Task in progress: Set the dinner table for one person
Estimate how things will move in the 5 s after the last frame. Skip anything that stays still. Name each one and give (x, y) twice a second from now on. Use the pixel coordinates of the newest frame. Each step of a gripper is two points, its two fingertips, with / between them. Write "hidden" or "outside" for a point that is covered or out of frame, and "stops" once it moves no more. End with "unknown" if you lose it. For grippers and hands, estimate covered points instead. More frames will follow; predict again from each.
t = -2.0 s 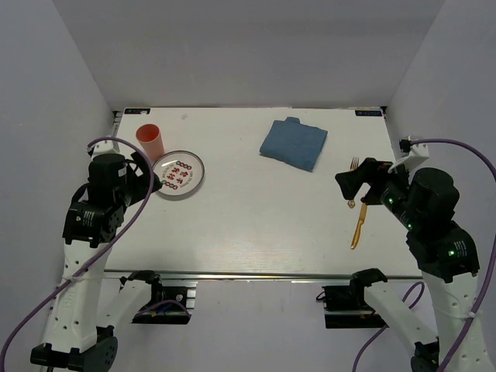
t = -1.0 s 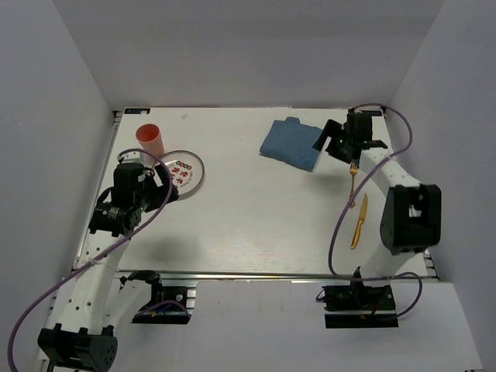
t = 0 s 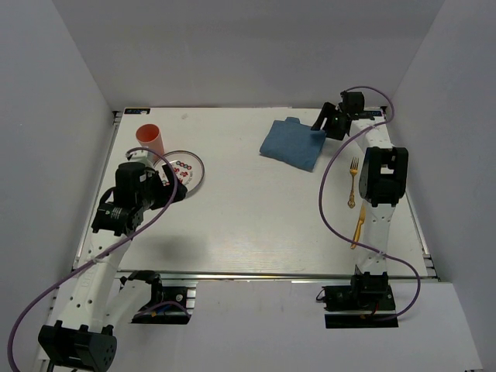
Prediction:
blue cloth placemat: (294, 144) (294, 144) (288, 149) (275, 157) (264, 192) (265, 186) (268, 171) stops
robot's left gripper: (162, 195)/(186, 188) (162, 196)/(186, 189) (161, 195)/(185, 188) (155, 199)/(179, 189) (166, 206)/(188, 194) (184, 211)/(204, 200) (191, 217)/(210, 208) (194, 216)/(213, 207) stops
robot's right gripper: (313, 129)/(327, 135) (317, 132)/(319, 133) (305, 135)/(305, 135) (264, 190)/(264, 190) (272, 198)/(288, 198) (280, 173)/(299, 177) (280, 158)/(299, 158) (276, 189)/(288, 190) (278, 191)/(288, 192) (283, 193)/(294, 194) (289, 197)/(292, 197)

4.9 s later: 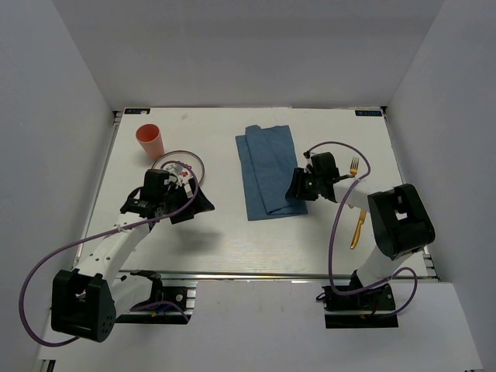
blue cloth placemat: (270, 173) (270, 174) (270, 174) (271, 174) (272, 174) (278, 167) (281, 159) (272, 105) (272, 143) (273, 160) (274, 161)
robot's left gripper: (194, 215)/(213, 207) (198, 216)/(216, 208) (221, 205)/(236, 197) (235, 207)/(252, 202) (252, 211)/(253, 211) (242, 172)/(242, 172) (217, 106)/(217, 106) (213, 69)/(213, 69) (217, 140)/(217, 140) (202, 178)/(220, 166) (182, 189)/(201, 172)
robot's right gripper: (286, 195)/(295, 196) (289, 198)/(289, 198) (285, 181)/(285, 181) (295, 171)/(295, 171) (295, 173)/(295, 173) (316, 162)/(316, 162) (352, 119)/(352, 119) (343, 74)/(343, 74) (333, 144)/(337, 146) (319, 164)/(336, 173) (300, 170)/(317, 177)

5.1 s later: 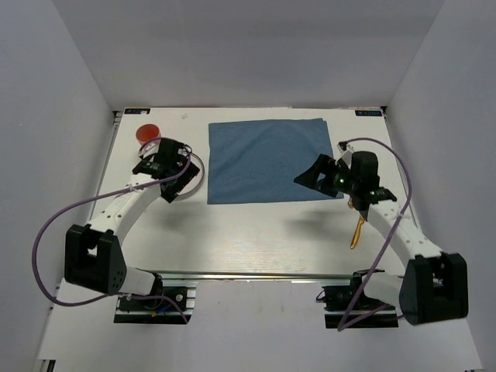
white plate with red pattern: (177, 173) (177, 173) (177, 173) (177, 173) (180, 176) (188, 152) (260, 151) (277, 157) (276, 160) stops
robot's left gripper: (177, 194)/(194, 175) (163, 211)/(173, 189) (165, 207)/(174, 187) (168, 197)/(171, 189) (169, 197)/(170, 195) (170, 170)/(171, 169) (240, 150)/(241, 150) (256, 156)/(256, 155) (252, 158)/(253, 157) (239, 156)/(255, 147) (165, 127)/(183, 109)
robot's right gripper: (295, 179)/(310, 185) (292, 191)/(299, 187) (300, 206)/(305, 194) (299, 203)/(305, 193) (301, 203)/(308, 194) (302, 200)/(312, 192) (301, 197)/(315, 198) (302, 199)/(316, 199) (301, 202)/(315, 201) (300, 203)/(313, 202) (296, 196)/(311, 195)

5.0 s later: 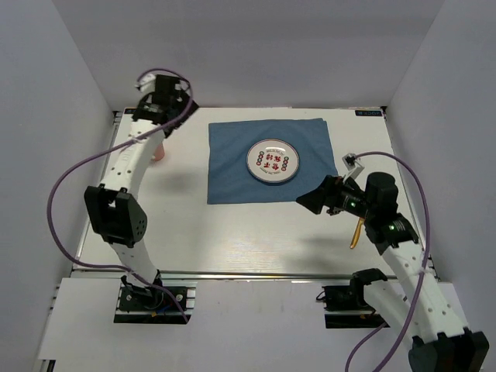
pink cup: (150, 142) (151, 142) (153, 142) (200, 151) (242, 168) (246, 171) (258, 128) (307, 119) (309, 121) stops
robot's left gripper: (171, 128)/(190, 110) (127, 154)/(140, 134) (143, 149)/(143, 149) (193, 154)/(193, 154) (231, 168)/(231, 168) (228, 168)/(241, 164) (197, 174)/(222, 166) (188, 188)/(214, 184) (190, 189)/(216, 185) (191, 190)/(216, 187) (183, 197)/(209, 193)
robot's right gripper: (297, 198)/(311, 196) (291, 189)/(303, 187) (288, 193)/(299, 190) (264, 165)/(278, 163) (248, 161)/(266, 159) (256, 166)/(256, 166) (273, 119)/(273, 119) (318, 115)/(319, 115) (322, 117)/(322, 117) (314, 114)/(331, 117) (364, 102)/(385, 115)

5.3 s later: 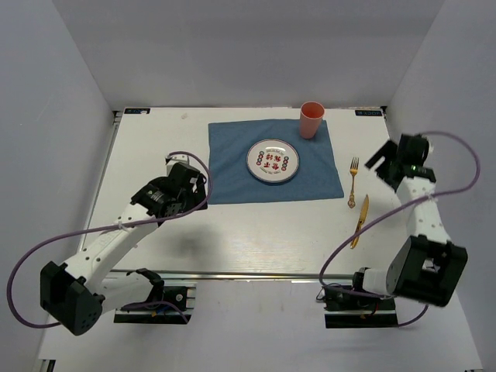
gold knife: (360, 222) (360, 222) (359, 221) (358, 220) (344, 193) (327, 170) (320, 169) stops
robot's right gripper: (369, 166)/(389, 182) (358, 216)/(373, 230) (352, 230)/(362, 237) (354, 232)/(355, 232) (353, 209)/(355, 210) (328, 182)/(330, 183) (321, 180)/(323, 180) (320, 181)/(322, 181) (311, 170)/(333, 172) (342, 179)/(362, 186) (354, 186)/(354, 186)

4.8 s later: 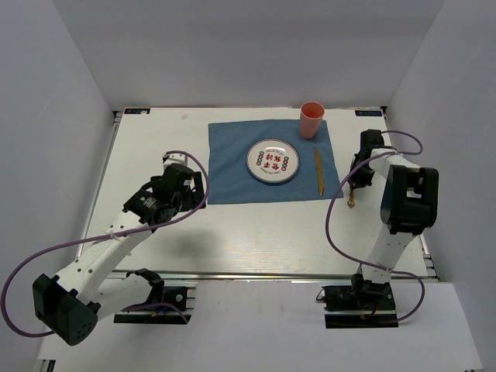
gold fork: (353, 182) (313, 176) (223, 163) (230, 175) (233, 174) (233, 174) (231, 175) stops
robot's left gripper: (173, 200)/(200, 198) (172, 200)/(199, 197) (153, 199)/(180, 190) (155, 199)/(182, 191) (156, 200)/(183, 191) (156, 200)/(183, 192) (156, 199)/(183, 191) (156, 199)/(183, 191) (156, 199)/(183, 191) (154, 201)/(181, 192) (117, 186)/(147, 171)
robot's right gripper: (352, 186)/(354, 187) (334, 165)/(334, 165) (222, 164)/(222, 164) (232, 179)/(232, 179) (234, 178)/(234, 178) (232, 179)/(233, 179) (230, 179)/(232, 180) (228, 181)/(229, 181) (223, 180)/(232, 180) (228, 167)/(251, 167) (340, 174)/(369, 175)

